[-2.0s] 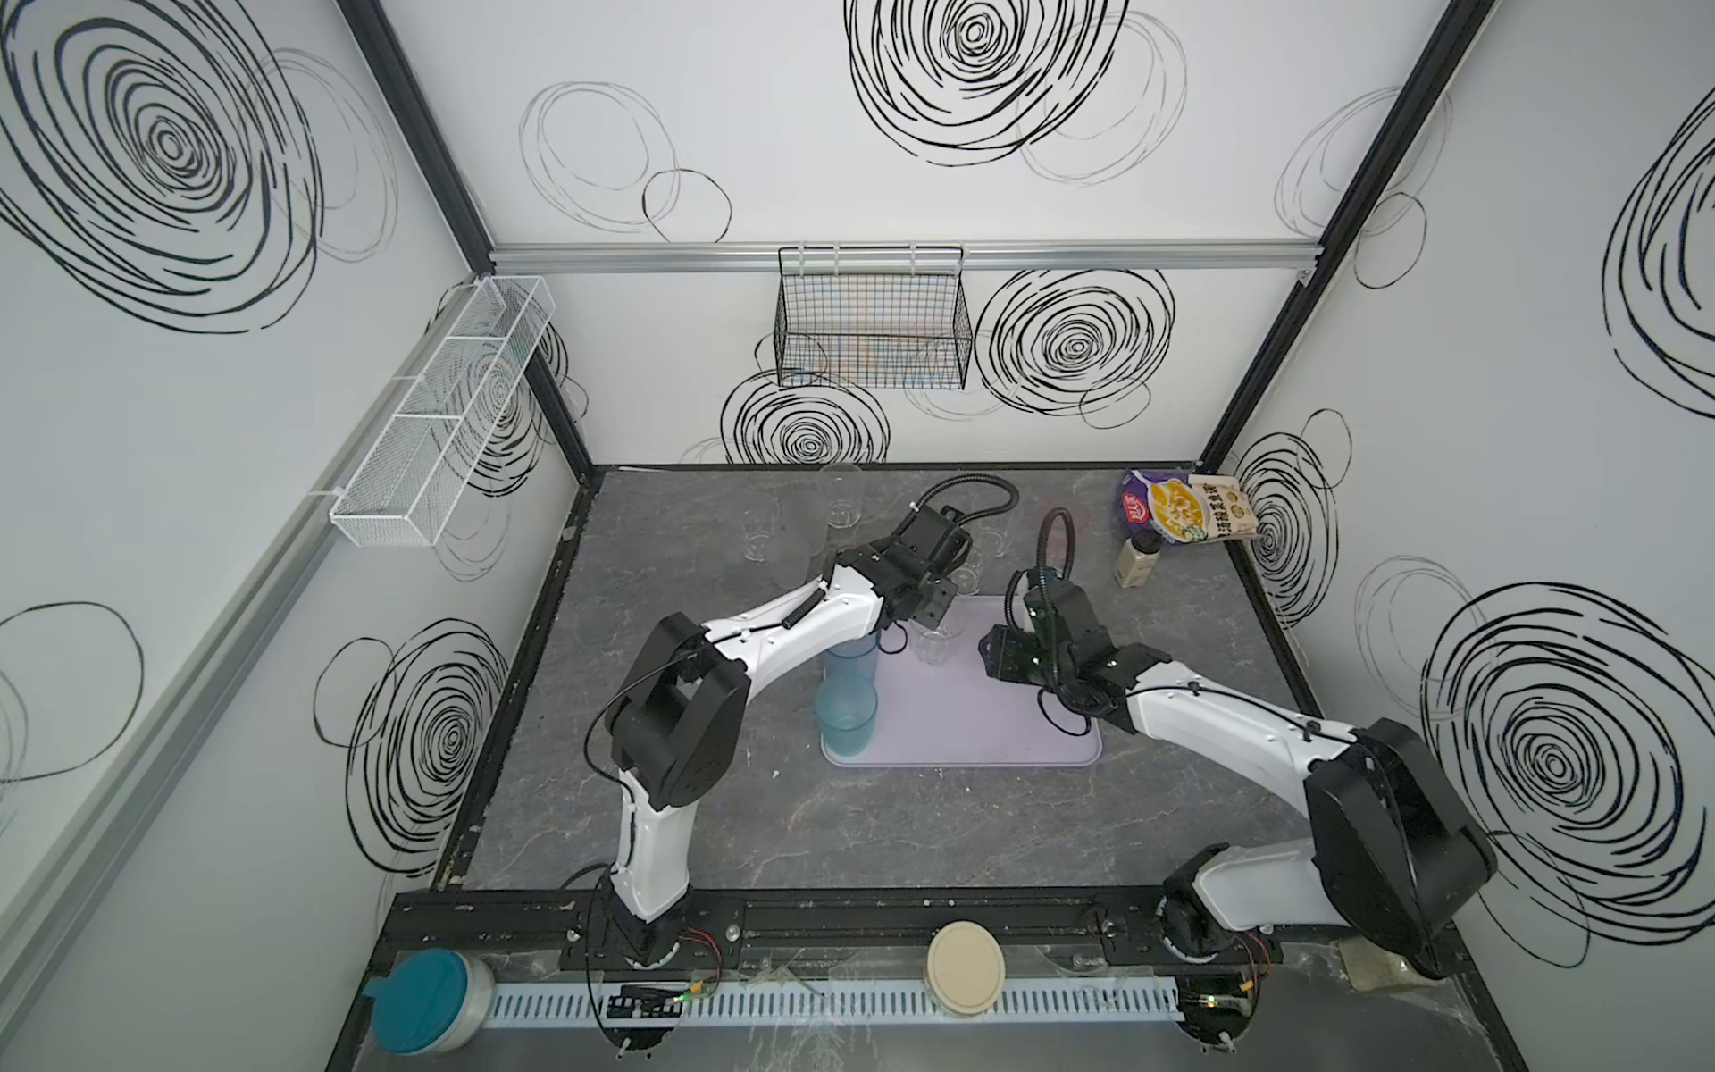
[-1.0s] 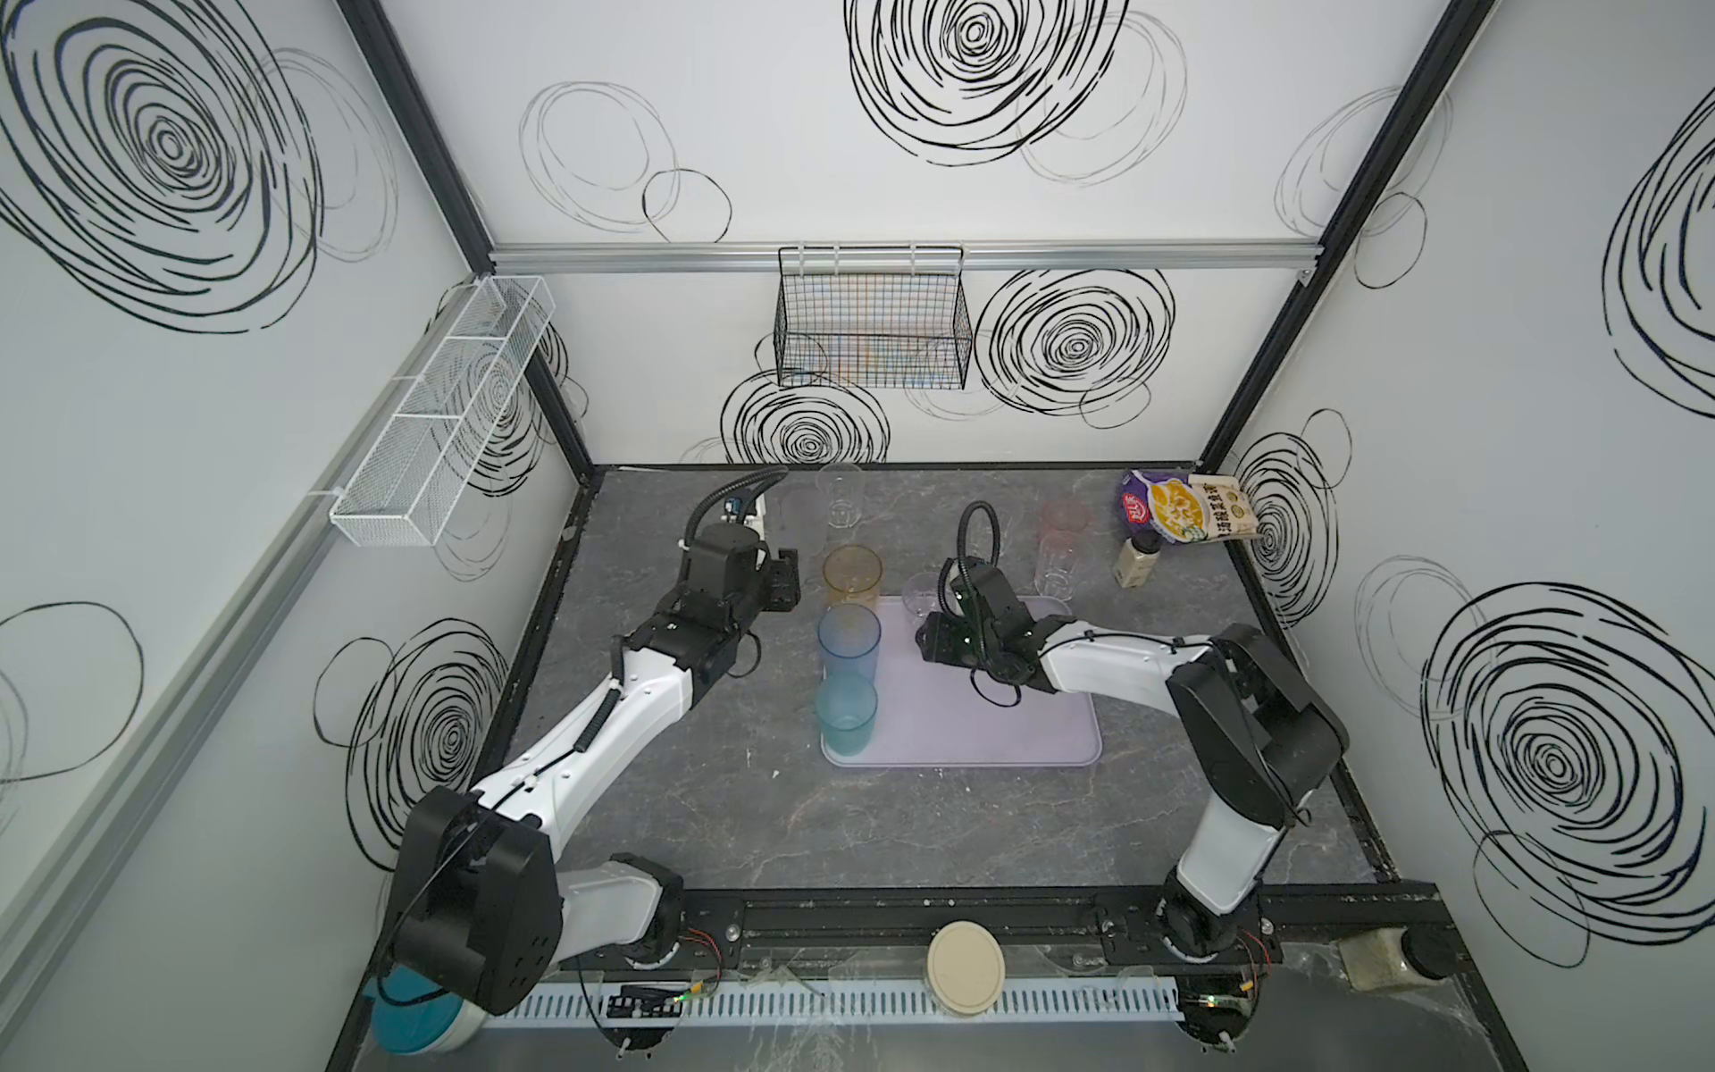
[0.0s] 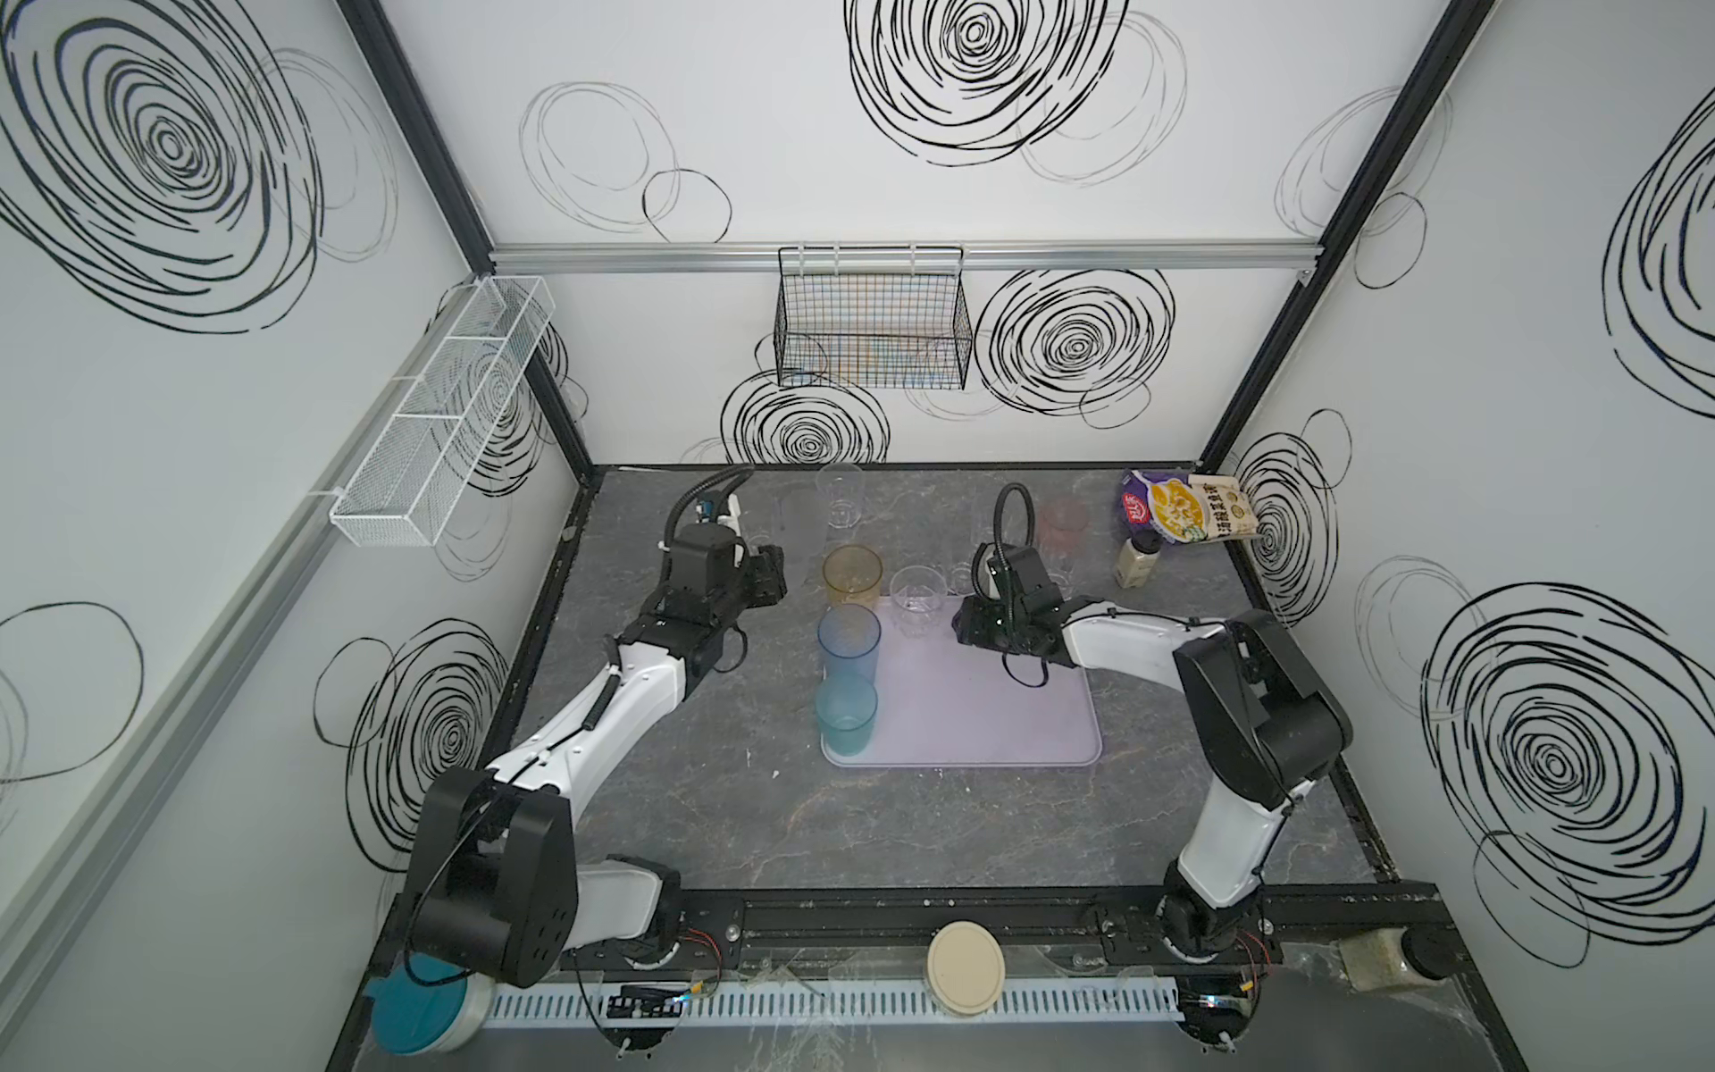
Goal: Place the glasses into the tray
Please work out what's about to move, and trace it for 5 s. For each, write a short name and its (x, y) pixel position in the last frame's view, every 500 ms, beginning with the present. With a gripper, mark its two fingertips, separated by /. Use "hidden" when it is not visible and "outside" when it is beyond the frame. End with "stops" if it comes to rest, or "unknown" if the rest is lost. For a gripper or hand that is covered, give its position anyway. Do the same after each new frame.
clear glass tumbler: (758, 539) (758, 539) (758, 539) (758, 539) (758, 539) (755, 534) (738, 509) (859, 540) (935, 659) (938, 678) (932, 689)
left gripper: (774, 595)/(782, 576) (774, 595)/(782, 576) (761, 573)/(771, 557) (747, 530)/(760, 519) (753, 539)/(765, 529) (746, 539)/(756, 531) (725, 530)/(733, 520) (832, 564)/(840, 554) (916, 673)/(927, 662) (927, 689)/(941, 675) (925, 683)/(943, 670)
right gripper: (957, 635)/(957, 616) (943, 630)/(943, 611) (957, 642)/(955, 623) (968, 674)/(963, 652) (972, 679)/(967, 657) (968, 680)/(965, 658) (970, 674)/(965, 650) (996, 662)/(990, 638) (1029, 675)/(1024, 649) (1018, 705)/(1010, 678) (994, 718)/(986, 691)

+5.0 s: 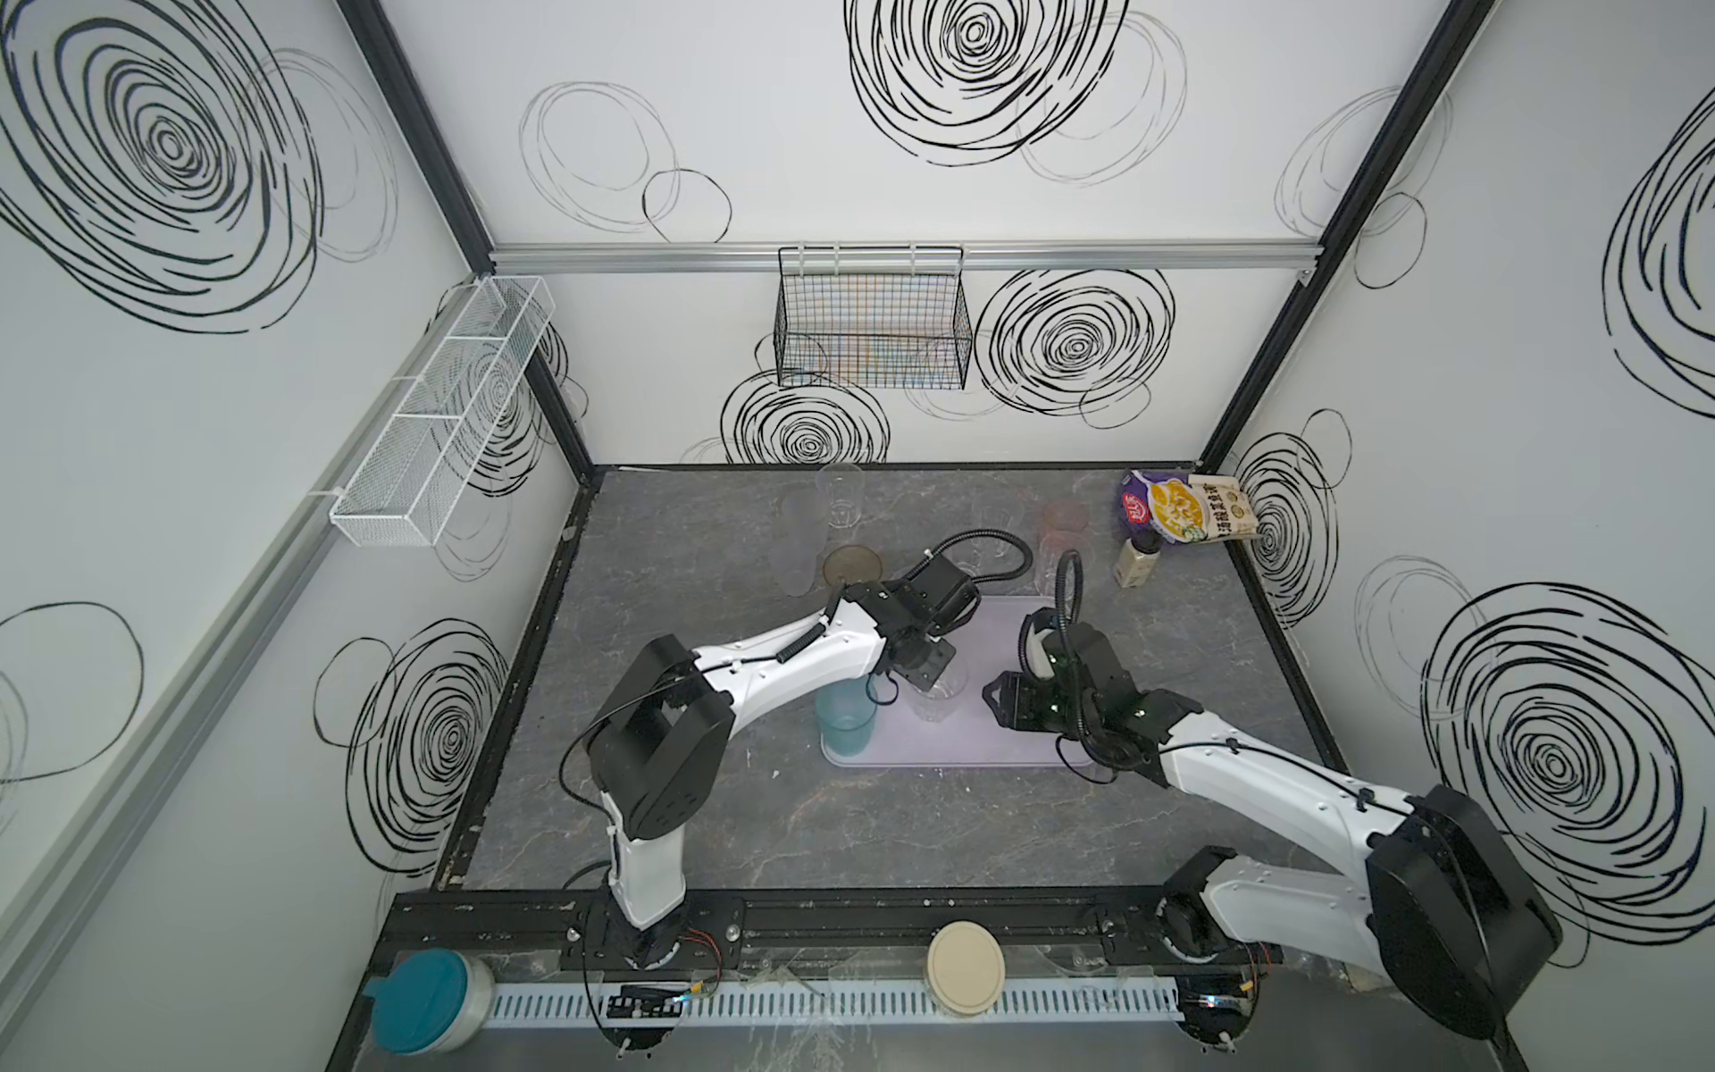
clear glass tumbler: (932, 689) (932, 682) (930, 672) (929, 657) (933, 653) (935, 651) (934, 651) (927, 650) stops
left gripper: (925, 683)/(943, 670) (859, 626)/(873, 606) (797, 605)/(808, 578) (795, 608)/(806, 582) (794, 608)/(805, 582) (793, 608)/(804, 582) (794, 609)/(805, 583) (796, 612)/(807, 585) (796, 614)/(807, 587) (844, 646)/(855, 619) (879, 662)/(895, 627)
right gripper: (994, 718)/(986, 691) (965, 733)/(954, 706) (945, 731)/(936, 705) (940, 715)/(932, 691) (960, 700)/(952, 676) (979, 689)/(972, 665) (983, 680)/(981, 656) (962, 687)/(959, 663) (949, 697)/(943, 673) (1021, 611)/(1018, 584) (1053, 507)/(1058, 482)

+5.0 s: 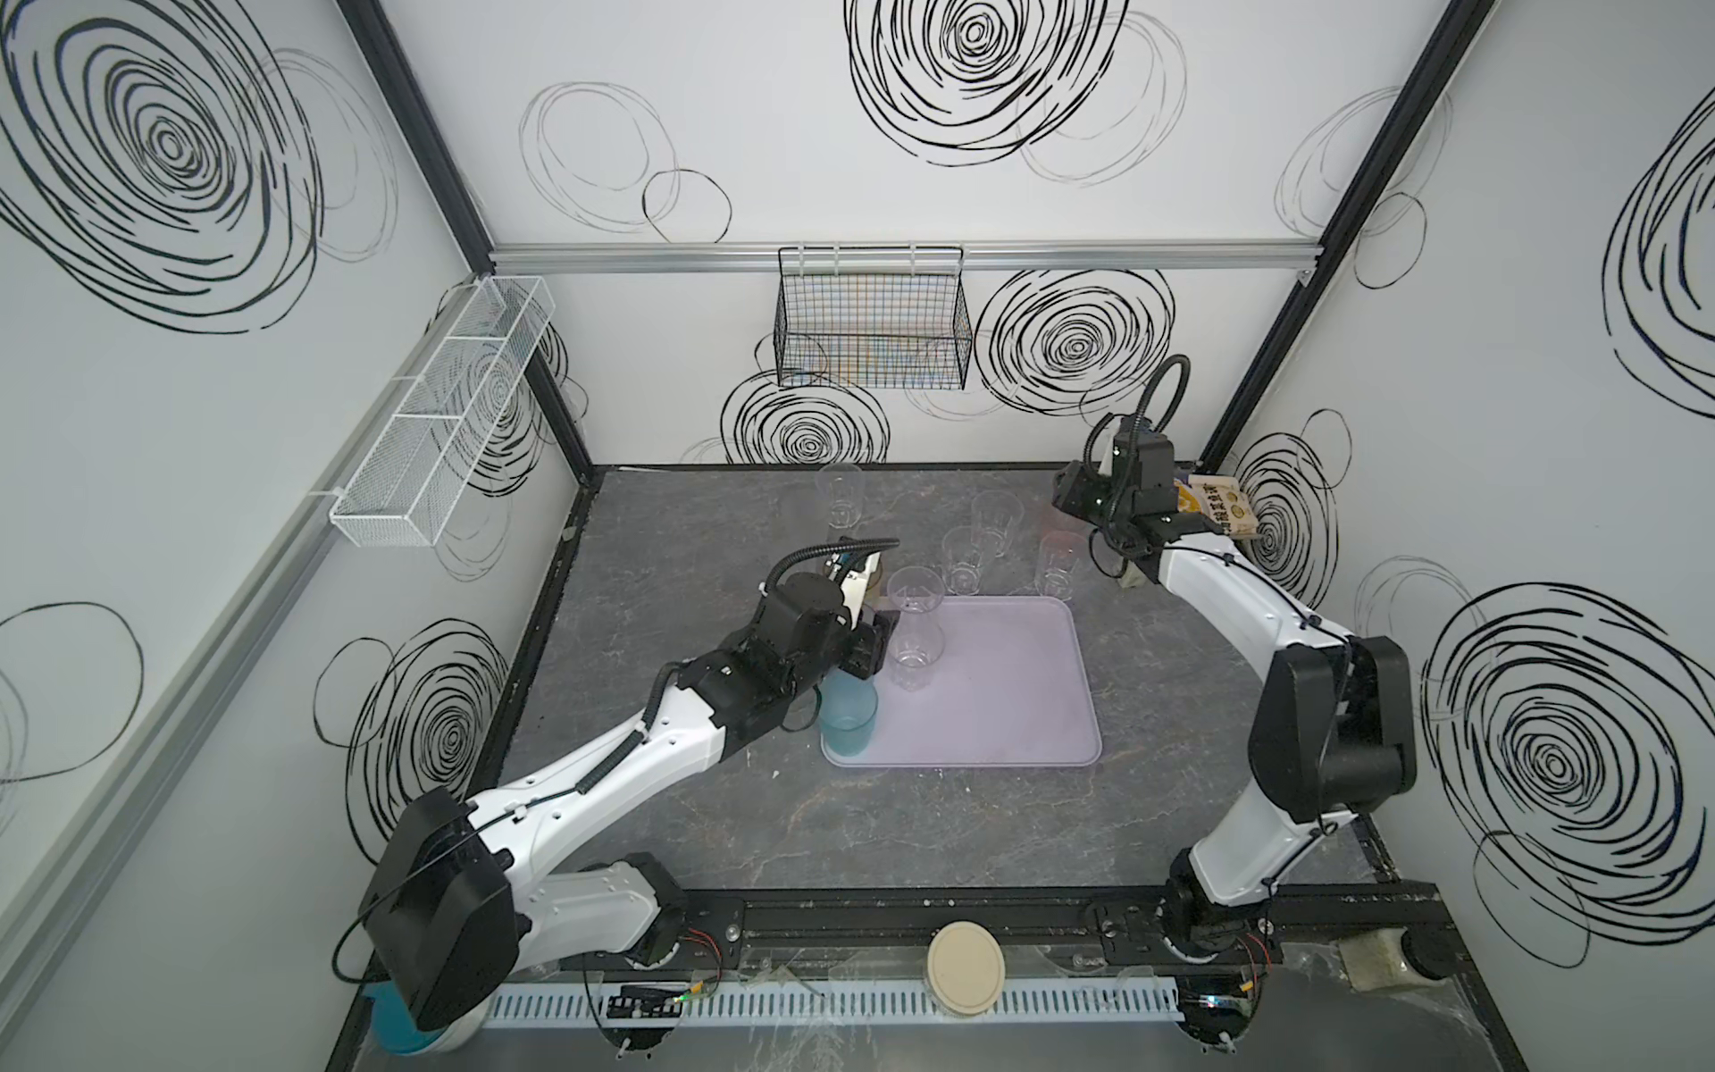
clear faceted glass: (994, 531) (994, 531) (994, 531) (998, 528) (1018, 517) (986, 678) (948, 707) (921, 718) stops
left gripper: (879, 662)/(895, 627) (867, 662)/(882, 628) (860, 658)/(873, 625) (847, 649)/(857, 616) (809, 624)/(815, 587) (804, 649)/(809, 611) stops
right gripper: (1053, 507)/(1058, 482) (1021, 508)/(1025, 487) (1015, 516)/(1018, 501) (1016, 525)/(1018, 514) (1042, 536)/(1045, 525) (1010, 681)/(1008, 670) (970, 711)/(965, 699) (943, 724)/(937, 710) (935, 723)/(927, 707) (940, 716)/(929, 691) (971, 677)/(961, 651)

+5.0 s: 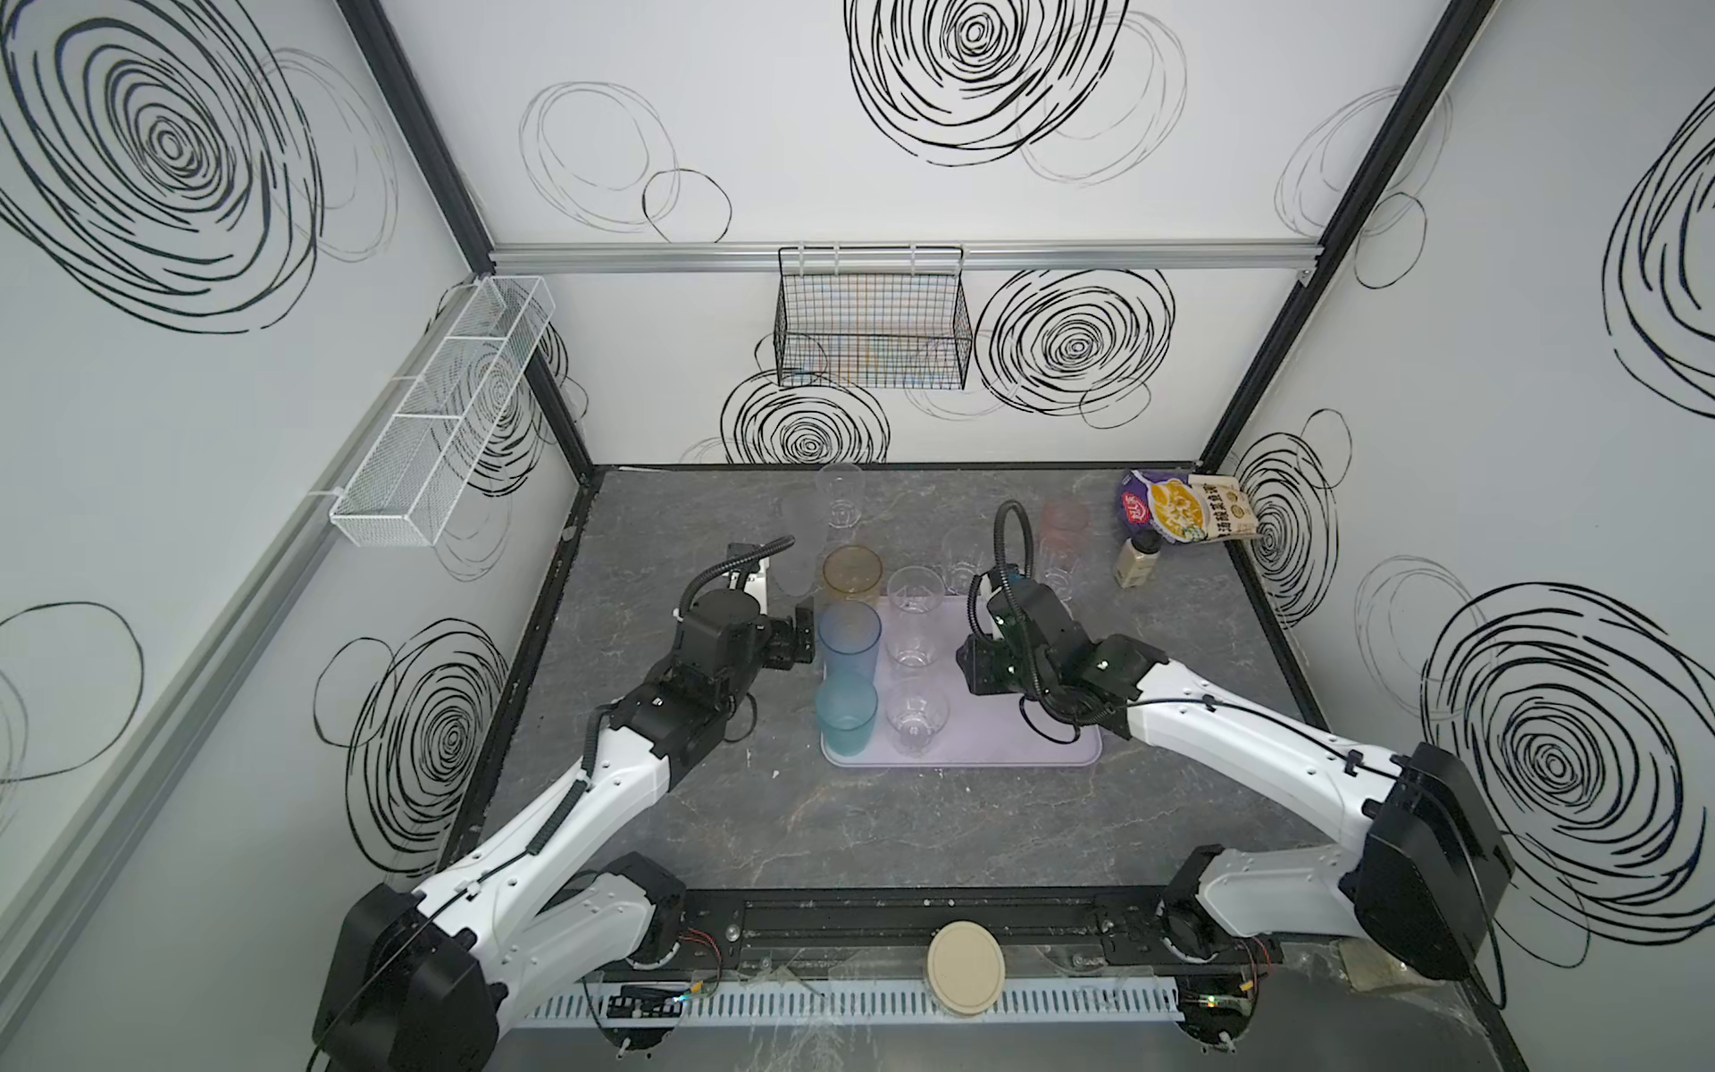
clear glass tumbler: (962, 565) (962, 565) (962, 565) (963, 565) (964, 563) (982, 549) (989, 585) (985, 601) stops
left gripper: (809, 654)/(812, 614) (826, 663)/(830, 619) (833, 667)/(837, 622) (829, 667)/(833, 622) (830, 667)/(833, 622) (829, 667)/(831, 622) (832, 665)/(835, 620) (832, 666)/(835, 620) (831, 667)/(834, 622) (811, 618)/(811, 574) (792, 526)/(784, 488)
right gripper: (970, 681)/(959, 654) (983, 630)/(978, 605) (991, 574)/(990, 552) (979, 551)/(982, 534) (982, 556)/(985, 544) (1001, 554)/(1004, 543) (1004, 589)/(1004, 579) (997, 602)/(996, 589) (990, 601)/(987, 585) (1016, 578)/(1016, 554) (1016, 624)/(1011, 597)

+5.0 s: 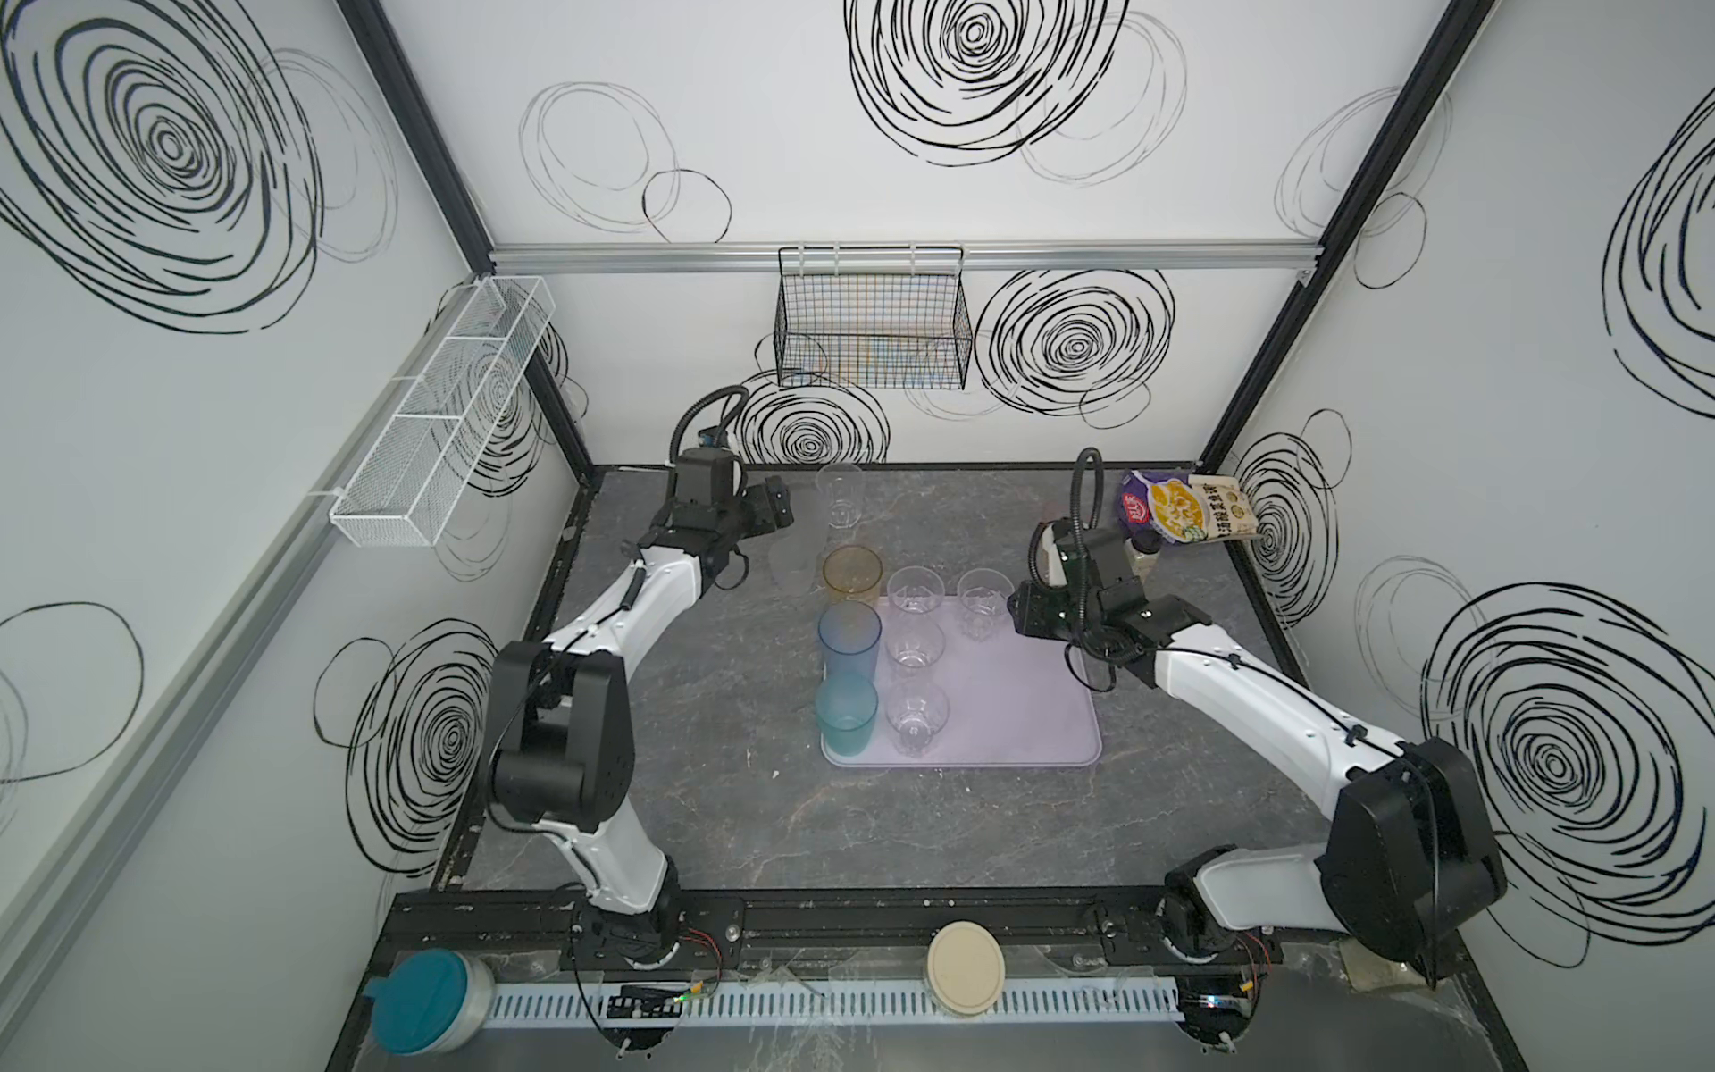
left gripper: (790, 520)/(782, 482) (804, 507)/(804, 477) (804, 504)/(801, 477) (815, 499)/(815, 475) (815, 498)/(815, 474) (809, 498)/(804, 472) (772, 509)/(766, 480) (793, 571)/(782, 536) (790, 587)/(780, 552) stops
right gripper: (1016, 627)/(1010, 600) (1016, 635)/(1010, 608) (1013, 632)/(1008, 606) (1006, 630)/(1001, 603) (984, 595)/(981, 569) (951, 568)/(949, 544) (903, 528)/(906, 507) (871, 501)/(871, 482) (852, 496)/(849, 474) (855, 498)/(852, 480) (865, 506)/(864, 490)

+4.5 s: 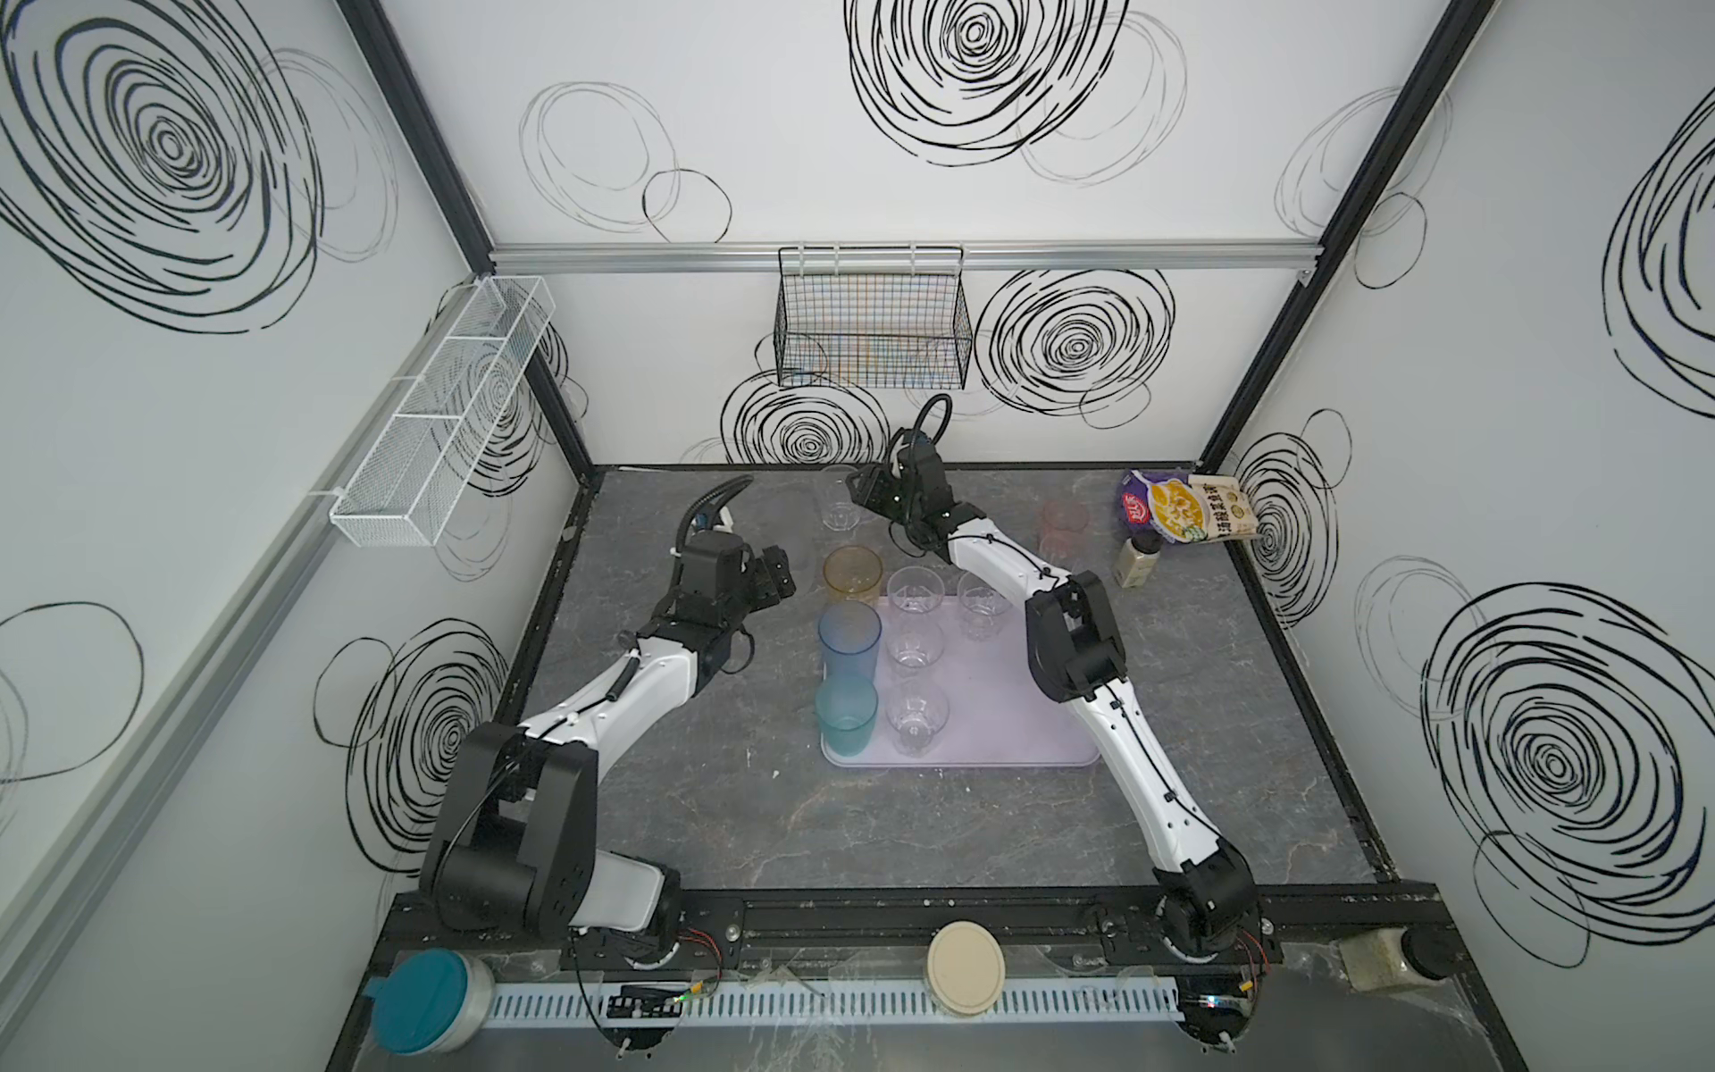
right gripper: (855, 498)/(852, 480) (865, 506)/(864, 490) (875, 514)/(877, 500) (879, 504)/(882, 490) (881, 504)/(882, 488) (877, 500)/(876, 481) (869, 493)/(866, 475) (872, 494)/(870, 478) (878, 497)/(878, 483) (884, 500)/(884, 486) (892, 503)/(893, 490)

